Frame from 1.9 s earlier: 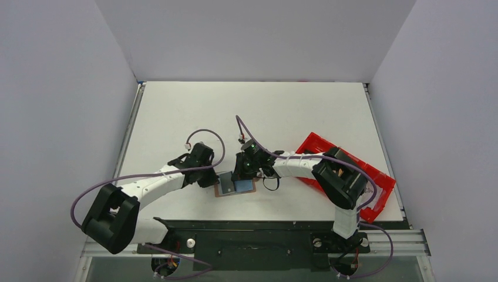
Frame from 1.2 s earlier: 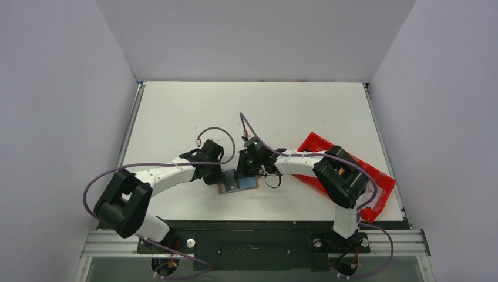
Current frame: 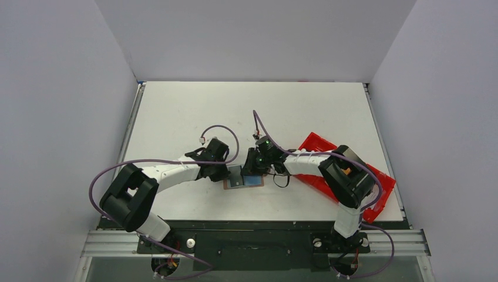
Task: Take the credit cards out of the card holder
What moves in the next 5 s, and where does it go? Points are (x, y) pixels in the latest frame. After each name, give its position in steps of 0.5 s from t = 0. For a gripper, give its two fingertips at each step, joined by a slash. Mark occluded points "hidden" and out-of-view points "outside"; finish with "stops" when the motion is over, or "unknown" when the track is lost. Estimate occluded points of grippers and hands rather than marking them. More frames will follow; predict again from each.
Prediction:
black credit card: (236, 176) (236, 176) (237, 176) (237, 176) (237, 176) (238, 176) (240, 174) (244, 174) (249, 173) (252, 171) (252, 166)
robot's right gripper: (239, 174)/(241, 174) (240, 174)/(240, 174) (245, 174)/(245, 174) (241, 176)/(242, 176) (239, 176)/(240, 177) (241, 177)/(241, 177) (244, 175)/(244, 175) (247, 175)/(247, 175) (252, 173)/(252, 173) (254, 172)/(254, 172) (255, 167)/(255, 167)

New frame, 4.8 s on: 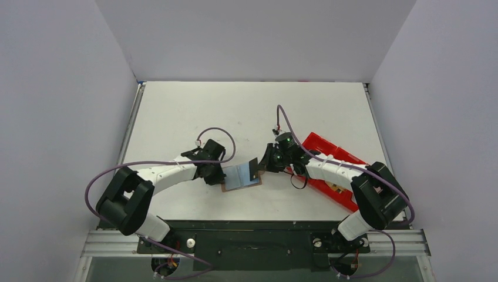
black credit card: (254, 169) (249, 163) (245, 156) (243, 151) (246, 148) (270, 147) (299, 155) (309, 163) stops
robot's left gripper: (222, 182)/(223, 182) (224, 163)/(230, 160) (237, 155)/(241, 151) (241, 149)/(241, 149) (244, 145)/(244, 145) (238, 148)/(241, 145) (224, 154)/(229, 151) (223, 155)/(227, 152) (222, 155)/(227, 153) (221, 154)/(226, 152) (202, 160)/(207, 157)
robot's right gripper: (255, 169)/(255, 169) (254, 162)/(254, 162) (248, 154)/(248, 154) (247, 152)/(247, 152) (246, 152)/(246, 152) (260, 151)/(260, 151) (311, 160)/(311, 160) (314, 161)/(314, 161) (304, 157)/(315, 161) (292, 149)/(303, 153) (241, 165)/(253, 165)

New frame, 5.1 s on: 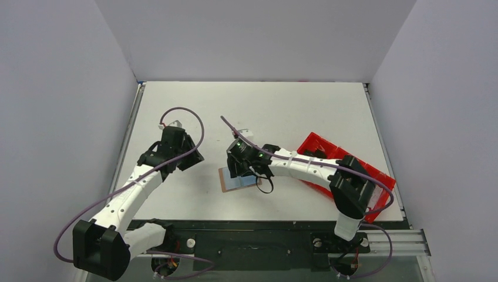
robot's left gripper: (197, 161)/(202, 158) (193, 162)/(199, 159) (195, 163)/(200, 160) (205, 171)/(211, 169) (221, 178)/(226, 176) (223, 179)/(227, 177) (224, 178)/(225, 178) (225, 178)/(227, 177) (229, 178)/(229, 178) (224, 175)/(224, 175) (224, 176)/(224, 176)
robot's right gripper: (230, 174)/(243, 172) (223, 182)/(235, 179) (224, 183)/(235, 181) (231, 180)/(231, 180) (232, 179)/(232, 179) (232, 179)/(232, 179) (232, 179)/(232, 179) (232, 179)/(232, 179) (232, 179)/(232, 179) (234, 174)/(240, 175) (245, 172)/(250, 173)

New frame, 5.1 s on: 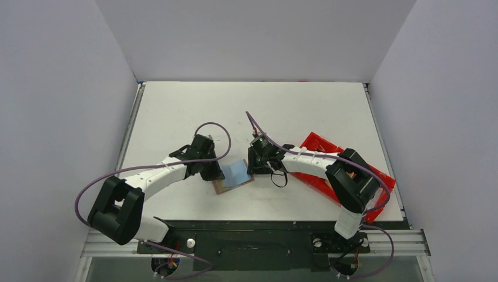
robot's left gripper: (224, 177)/(224, 177) (229, 176)/(229, 176) (234, 175)/(239, 173) (237, 176)/(245, 174) (236, 170)/(244, 168) (215, 166)/(218, 165) (207, 179)/(207, 179) (210, 181)/(210, 181) stops
robot's right gripper: (245, 174)/(250, 174) (240, 178)/(242, 178) (242, 181)/(244, 181) (247, 177)/(249, 177) (246, 171)/(248, 171) (231, 174)/(233, 174) (218, 179)/(221, 178) stops

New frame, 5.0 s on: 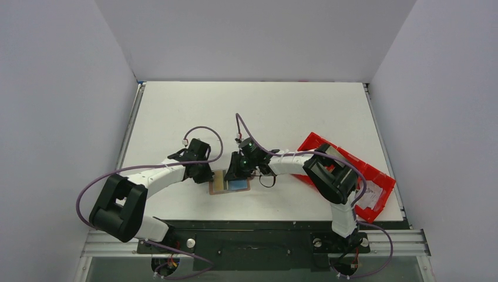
gold credit card with black stripe: (220, 181) (224, 180) (228, 179) (232, 178) (241, 176) (247, 172) (242, 160) (237, 150) (236, 146) (239, 143) (245, 146)
robot's left gripper: (213, 180)/(213, 180) (214, 180)/(214, 180) (217, 178)/(217, 178) (217, 178)/(217, 178) (216, 177)/(216, 177) (212, 174)/(214, 173) (224, 157)/(230, 154) (234, 145)/(237, 142) (237, 142)/(237, 142) (238, 137)/(238, 137) (238, 144)/(240, 141)
robot's right gripper: (222, 180)/(223, 181) (230, 179)/(230, 179) (235, 178)/(235, 178) (240, 176)/(240, 176) (244, 174)/(244, 174) (248, 170)/(248, 170) (245, 158)/(245, 158) (242, 149)/(242, 149) (240, 146)/(242, 150) (239, 148)/(239, 148) (244, 151)/(244, 151)

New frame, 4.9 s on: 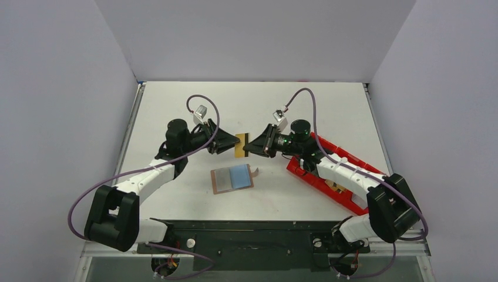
gold credit card with black stripe: (242, 145) (265, 152) (306, 157) (334, 180) (336, 181) (336, 182) (336, 182) (336, 182) hidden (342, 178) (342, 178)
robot's left gripper: (238, 142)/(239, 140) (231, 146)/(235, 143) (224, 156)/(230, 153) (225, 157)/(231, 154) (226, 157)/(231, 154) (226, 157)/(231, 155) (226, 158)/(231, 155) (214, 162)/(221, 159) (194, 168)/(202, 164) (185, 171)/(193, 167) (183, 172)/(191, 167)
robot's right gripper: (243, 150)/(243, 150) (261, 156)/(261, 156) (299, 161)/(299, 161) (335, 173)/(335, 173) (336, 175)/(336, 175) (336, 177)/(338, 178) (324, 166)/(337, 172) (278, 153)/(291, 156) (228, 168)/(240, 168) (214, 181)/(226, 178) (215, 184)/(224, 181)

